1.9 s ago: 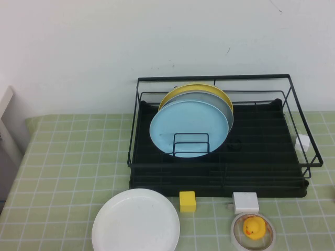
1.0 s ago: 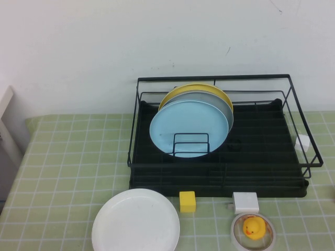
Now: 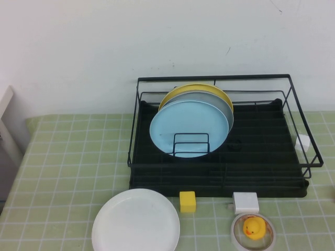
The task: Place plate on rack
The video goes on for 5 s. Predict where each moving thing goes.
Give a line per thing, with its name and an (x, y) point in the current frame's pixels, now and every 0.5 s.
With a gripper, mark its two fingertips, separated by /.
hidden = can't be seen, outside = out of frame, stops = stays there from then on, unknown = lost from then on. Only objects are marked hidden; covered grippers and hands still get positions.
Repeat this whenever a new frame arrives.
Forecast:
white plate: (136, 224) (136, 224) (136, 224) (136, 224) (142, 222) (171, 214) (181, 185) (183, 192) (201, 185) (202, 178) (214, 163)
yellow cube: (187, 202) (187, 202) (187, 202) (187, 202) (189, 201) (194, 198) hidden hidden hidden hidden (189, 204)
robot's left gripper: outside (9, 205)/(13, 205) (70, 200)/(93, 197) (88, 219)/(108, 217) (111, 210)/(123, 208) (136, 202)/(136, 202) (119, 146)/(119, 146) (105, 151)/(106, 151) (120, 136)/(121, 137) (129, 132)/(130, 132) (116, 123)/(138, 139)
robot's right gripper: outside outside outside outside outside outside outside outside (302, 173)/(300, 140) (238, 200)/(238, 180) (228, 168)/(231, 160)

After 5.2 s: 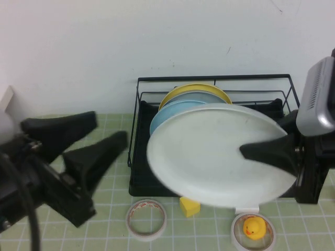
white plate: (221, 155) (204, 99) (199, 107) (194, 115) (192, 138) stops
robot's left gripper: (86, 116)/(113, 131) (23, 178)/(23, 178) (65, 232)/(65, 232) (66, 234)/(66, 234) (66, 234)/(66, 234) (35, 207)/(35, 207) (12, 197)/(12, 197) stops
robot's right gripper: (242, 155)/(245, 146) (220, 92)/(221, 84) (196, 98)/(196, 92) (201, 111)/(201, 105) (201, 110)/(207, 95) (241, 83)/(241, 82) (314, 95)/(314, 94) outside outside outside outside

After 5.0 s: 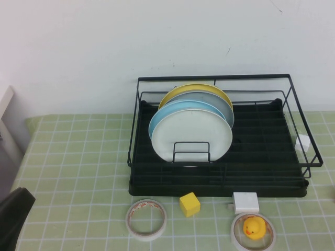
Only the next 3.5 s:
robot's left gripper: (13, 198)/(13, 198) (14, 198)/(14, 198) (14, 198)/(14, 198) (14, 214)/(14, 214) outside outside stops

